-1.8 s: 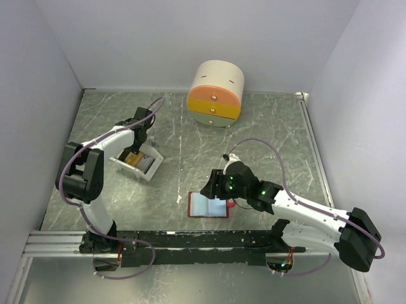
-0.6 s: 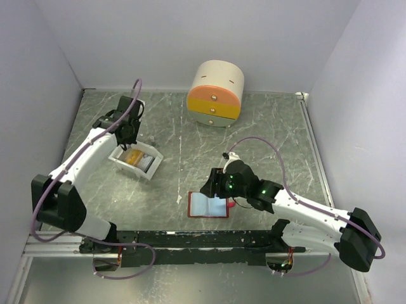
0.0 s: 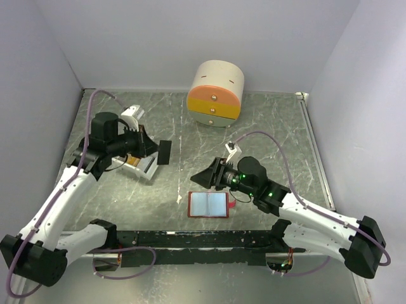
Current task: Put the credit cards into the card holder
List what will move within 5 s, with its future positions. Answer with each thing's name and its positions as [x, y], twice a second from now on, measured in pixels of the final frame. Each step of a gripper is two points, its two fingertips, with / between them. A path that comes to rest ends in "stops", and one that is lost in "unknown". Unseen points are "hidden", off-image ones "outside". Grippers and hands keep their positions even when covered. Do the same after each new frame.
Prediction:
black credit card: [164, 153] [179, 170] [180, 174] [184, 182] [198, 190] [208, 196] [212, 196] [213, 195] [212, 196] [212, 200] [211, 203]
robot's left gripper: [160, 148]/[160, 148] [172, 165]/[172, 165] [173, 169]/[173, 169] [176, 180]/[176, 180] [179, 185]/[180, 185] [192, 196]/[192, 196] [194, 207]/[194, 207] stops
robot's right gripper: [191, 178]/[198, 178] [189, 169]/[193, 169] [185, 168]/[186, 168] [189, 176]/[189, 177] [203, 184]/[203, 184] [211, 191]/[212, 191] [216, 190]/[217, 191] [216, 189]/[217, 189] [216, 190]/[217, 190] [215, 193]/[216, 193] [215, 197]/[216, 197]

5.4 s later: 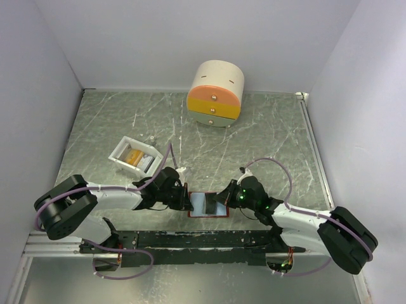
black credit card: [211, 203] [211, 204] [210, 205] [208, 203] [207, 203] [206, 203] [205, 202] [203, 202] stops
robot's left gripper: [193, 209]/[193, 209] [193, 209]/[193, 209] [193, 209]/[193, 209] [193, 210]/[193, 210] [193, 210]/[193, 210] [193, 210]/[193, 210] [192, 205]/[194, 205] [188, 209]/[188, 209] [189, 207]/[189, 207] [190, 206]/[190, 206] [179, 176]/[192, 179]
robot's right gripper: [214, 198]/[215, 198] [214, 198]/[215, 199] [213, 199]/[214, 199] [210, 197]/[211, 197] [212, 197]/[212, 198] [208, 197]/[209, 197] [208, 195]/[215, 196] [206, 197]/[213, 199] [203, 200]/[207, 200] [203, 199]/[208, 200] [204, 190]/[216, 190]

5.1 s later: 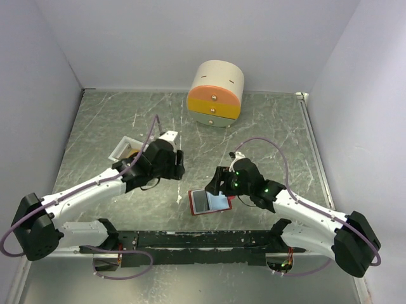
robot's left gripper: [171, 168]/[183, 170] [135, 153]/[147, 155] [129, 149]/[140, 152] [133, 156]/[145, 159] [139, 155]/[145, 156] [135, 152]/[144, 155] [137, 155]/[144, 157] [141, 156]/[142, 156] [139, 153]/[139, 153] [128, 149]/[128, 149] [123, 141]/[123, 141]

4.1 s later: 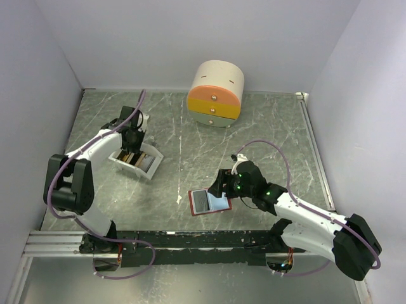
gold credit card with black stripe: [129, 156] hidden hidden hidden [167, 168] [184, 185] [194, 196] [196, 199] [197, 199] stops
robot's left gripper: [136, 152]/[136, 152] [127, 148]/[127, 148] [122, 139]/[122, 139] [143, 141]/[143, 141] [161, 161]/[161, 161] [182, 180]/[182, 180] [190, 189]/[190, 189] [194, 192]/[194, 192] stops
robot's right gripper: [209, 190]/[221, 189] [209, 190]/[222, 189] [210, 189]/[222, 189] [216, 188]/[230, 188] [219, 197]/[231, 198] [215, 203]/[222, 204] [216, 201]/[226, 203] [217, 200]/[226, 202] [215, 200]/[224, 202] stops

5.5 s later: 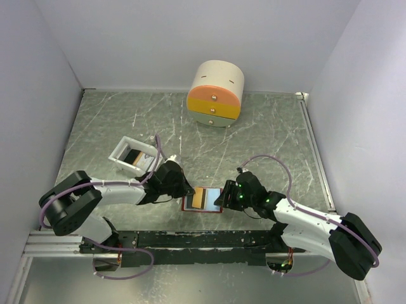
gold credit card with black stripe: [199, 198] [203, 200] [205, 200] [207, 200] [207, 201] [207, 200] [207, 200] [209, 199] [211, 198] [212, 198] [214, 198]
robot's left gripper: [194, 192]/[194, 192] [198, 194]/[198, 194] [201, 194]/[201, 194] [202, 195]/[203, 195] [196, 191]/[203, 189] [181, 194]/[191, 193] [178, 200]/[186, 199] [182, 201]/[188, 200] [183, 201]/[189, 201] [185, 202]/[191, 202] [187, 202]/[192, 202]
robot's right gripper: [215, 203]/[223, 205] [214, 204]/[221, 207] [213, 204]/[220, 206] [213, 203]/[220, 206] [214, 200]/[223, 203] [211, 198]/[220, 201] [208, 198]/[217, 201] [208, 197]/[216, 199] [209, 194]/[217, 196] [212, 192]/[222, 195] [210, 193]/[221, 195]

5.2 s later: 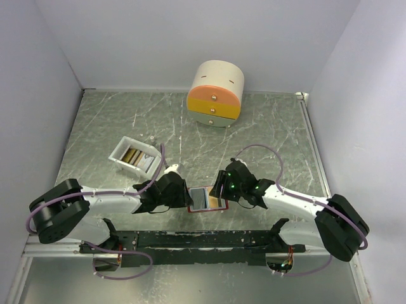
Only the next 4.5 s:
gold credit card with black stripe: [215, 198] [215, 197] [214, 196] [211, 197] [206, 199] [212, 200] [217, 201] stops
robot's left gripper: [187, 202]/[193, 202] [187, 202]/[193, 202] [188, 202]/[193, 202] [190, 202]/[194, 202] [190, 202]/[194, 202] [192, 202]/[195, 201] [193, 201]/[197, 201] [193, 201]/[196, 201] [191, 202]/[195, 201] [207, 198]/[213, 197]
robot's right gripper: [210, 193]/[221, 196] [212, 193]/[223, 195] [211, 192]/[222, 194] [205, 196]/[215, 198] [201, 192]/[210, 194] [203, 192]/[211, 194] [201, 193]/[207, 195] [211, 188]/[223, 190] [217, 193]/[230, 196] [218, 194]/[230, 197]

